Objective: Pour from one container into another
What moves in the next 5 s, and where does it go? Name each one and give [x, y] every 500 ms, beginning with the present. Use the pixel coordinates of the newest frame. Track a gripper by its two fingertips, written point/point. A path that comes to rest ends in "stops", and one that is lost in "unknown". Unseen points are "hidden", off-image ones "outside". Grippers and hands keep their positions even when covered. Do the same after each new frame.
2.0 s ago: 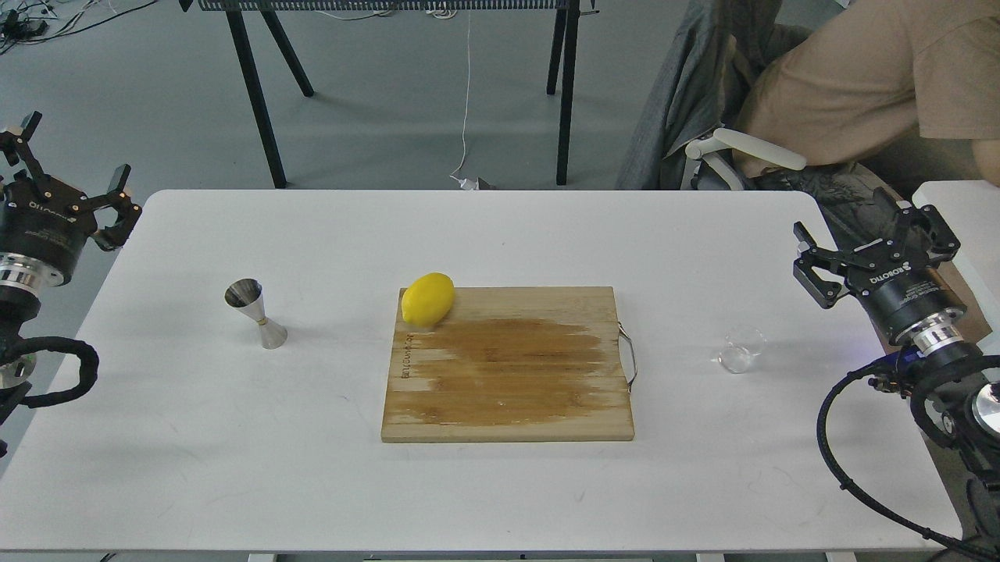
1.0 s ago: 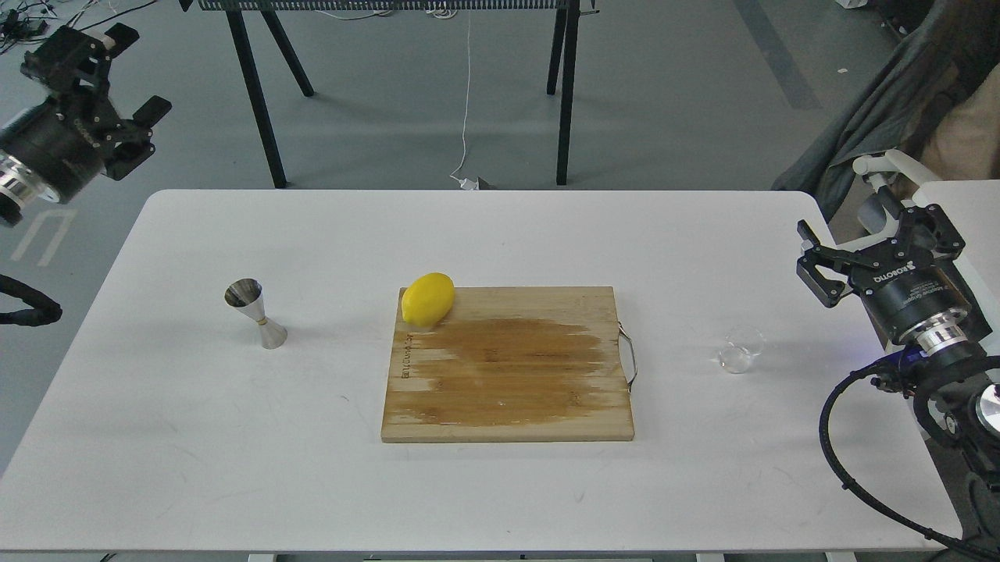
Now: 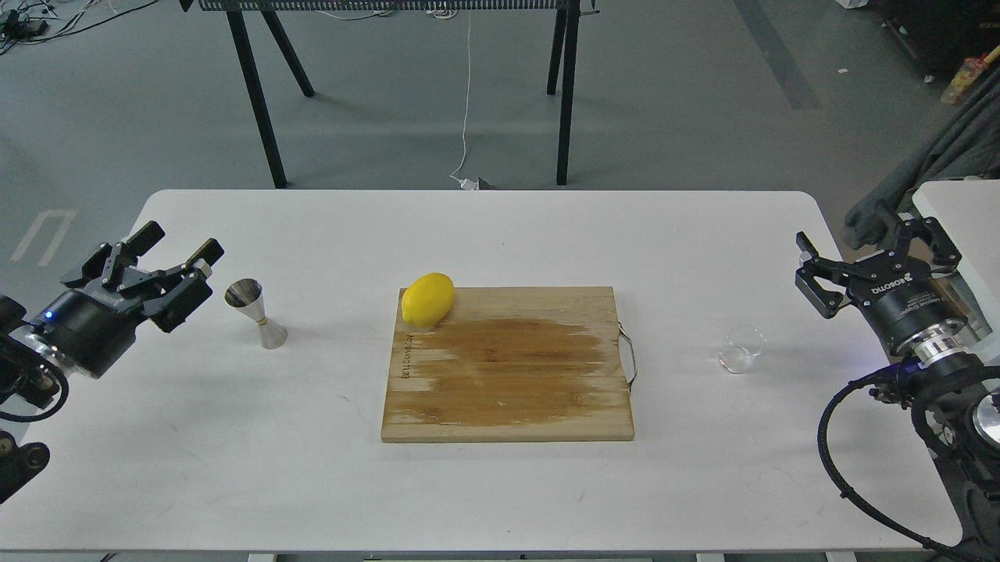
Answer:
steel jigger: [256, 314] [256, 314] [256, 314] [256, 314] [256, 314] [256, 314] [250, 311] [251, 239] [406, 227] [563, 278] [540, 309]
robot's left gripper: [219, 228]/[163, 210] [232, 329]/[179, 318] [257, 350]/[205, 346] [282, 330]/[231, 327] [286, 317]/[236, 314] [289, 304]/[253, 303] [264, 307]/[260, 307] [273, 273]/[270, 273] [415, 160]/[412, 158] [587, 280]/[584, 277] [555, 320]/[551, 317]

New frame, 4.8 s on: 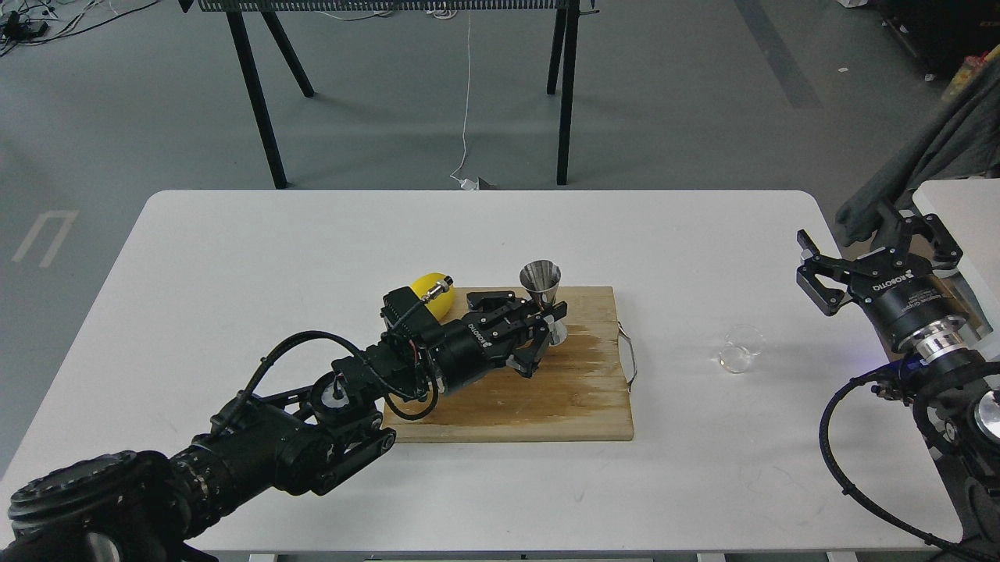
steel jigger: [545, 301] [528, 326] [520, 329] [522, 339] stops
robot's left gripper: [563, 307]/[560, 304] [549, 333]/[543, 328] [541, 337]/[532, 328] [544, 346]/[525, 329] [546, 365]/[513, 335] [544, 367]/[511, 337] [527, 363]/[493, 334] [502, 374]/[462, 341] [341, 285]/[301, 287] [213, 168]/[241, 223] [188, 161]/[229, 216]
robot's right gripper: [881, 198]/[807, 227] [882, 198]/[808, 228] [882, 199]/[807, 228] [879, 203]/[805, 231] [880, 202]/[806, 231] [879, 204]/[805, 233] [879, 204]/[805, 233] [879, 205]/[805, 233] [875, 202]/[801, 231] [858, 201]/[786, 230] [882, 263]/[812, 277]

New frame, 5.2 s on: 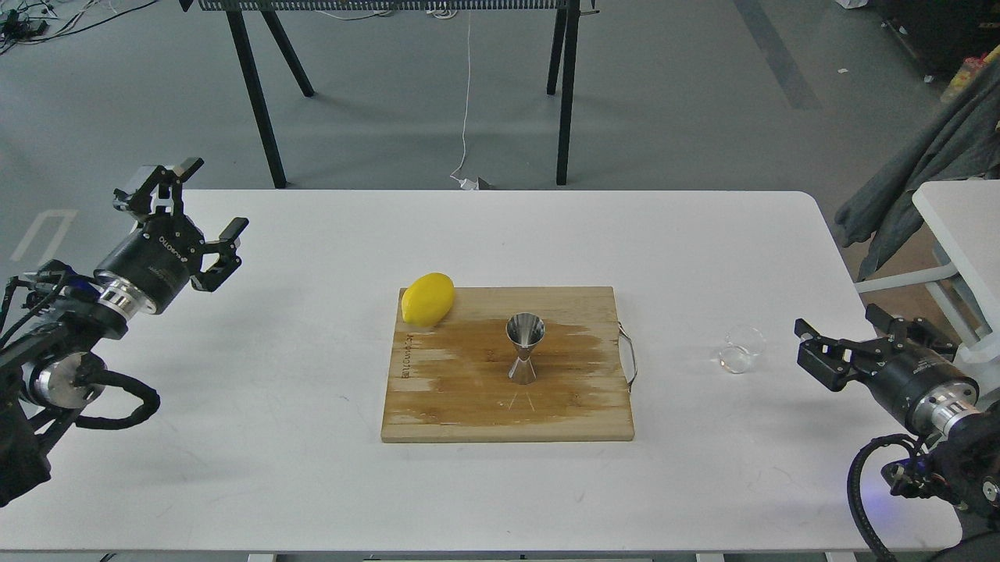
small clear glass cup: [741, 351] [741, 351] [741, 351] [741, 351] [741, 351] [741, 351] [735, 345] [715, 310] [660, 234] [573, 252] [557, 269]
robot's left gripper: [199, 164]/[240, 218] [202, 172]/[242, 226] [202, 180]/[241, 234] [203, 187]/[241, 240] [203, 189]/[241, 242] [203, 190]/[241, 243] [202, 191]/[240, 244] [202, 194]/[240, 247] [209, 200]/[246, 252] stops
robot's right gripper: [869, 310]/[803, 322] [826, 362]/[767, 378] [794, 359]/[737, 376] [771, 339]/[718, 357] [757, 340]/[713, 354] [755, 338]/[717, 350] [747, 332]/[720, 341] [730, 298]/[704, 308] [673, 210]/[647, 232] [573, 229]/[557, 259] [556, 249]/[546, 278]

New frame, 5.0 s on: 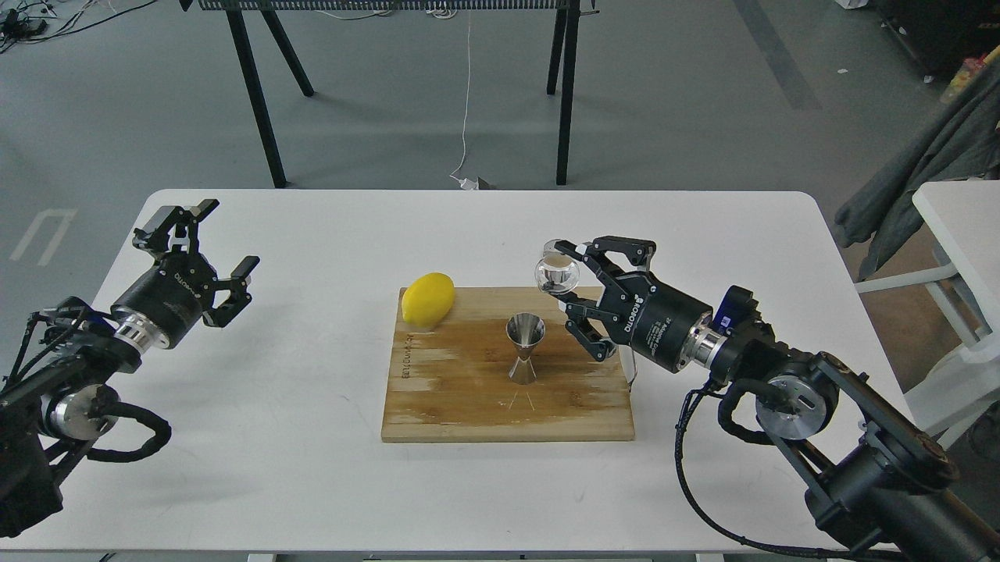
small clear glass cup: [558, 269] [549, 280] [538, 286] [531, 287] [531, 287] [529, 287] stops
robot's right gripper: [556, 247]/[547, 276] [546, 263]/[542, 291] [531, 268]/[530, 295] [523, 271]/[526, 297] [522, 271]/[527, 295] [517, 272]/[524, 296] [514, 281]/[523, 302] [515, 277]/[526, 297] [513, 283]/[526, 302] stops

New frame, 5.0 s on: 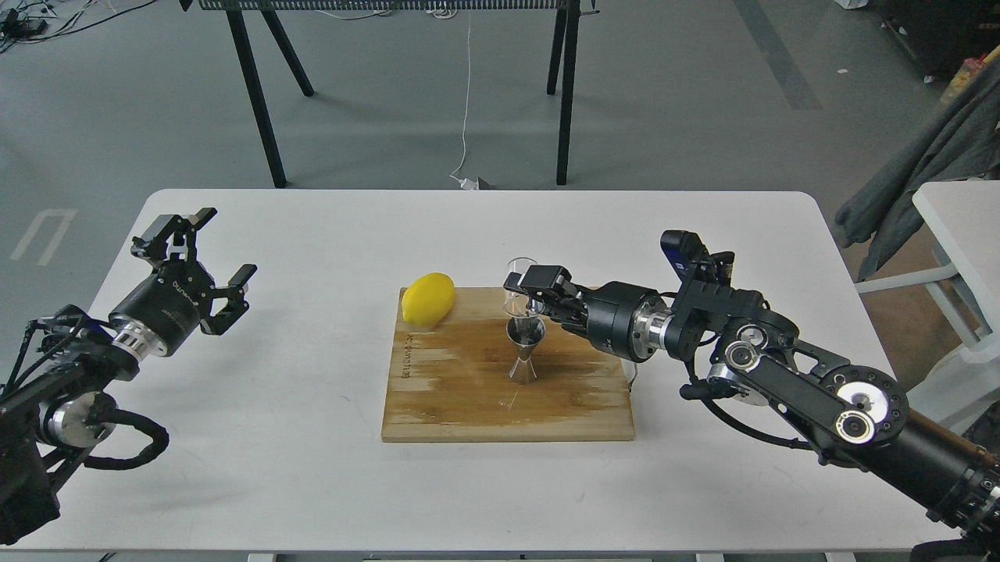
small clear glass cup: [522, 287] [520, 281] [520, 286] [530, 273] [608, 284] [704, 311] [757, 340] [754, 350] [752, 356] stops
robot's right gripper: [508, 282]/[523, 298] [508, 277]/[523, 292] [506, 282]/[523, 296] [519, 257]/[523, 283] [645, 197]/[619, 218] [770, 277]/[741, 280] [772, 332]/[744, 332] [770, 345]/[737, 345] [776, 348]/[729, 348] stops

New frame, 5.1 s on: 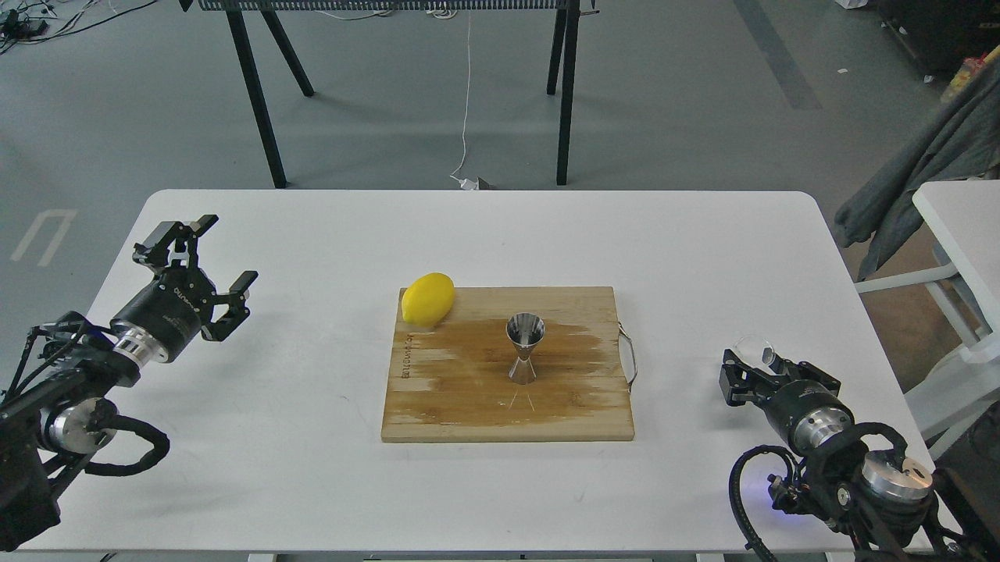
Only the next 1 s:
robot's right gripper: [782, 353]/[724, 353] [782, 348]/[723, 349] [839, 216]/[764, 240]

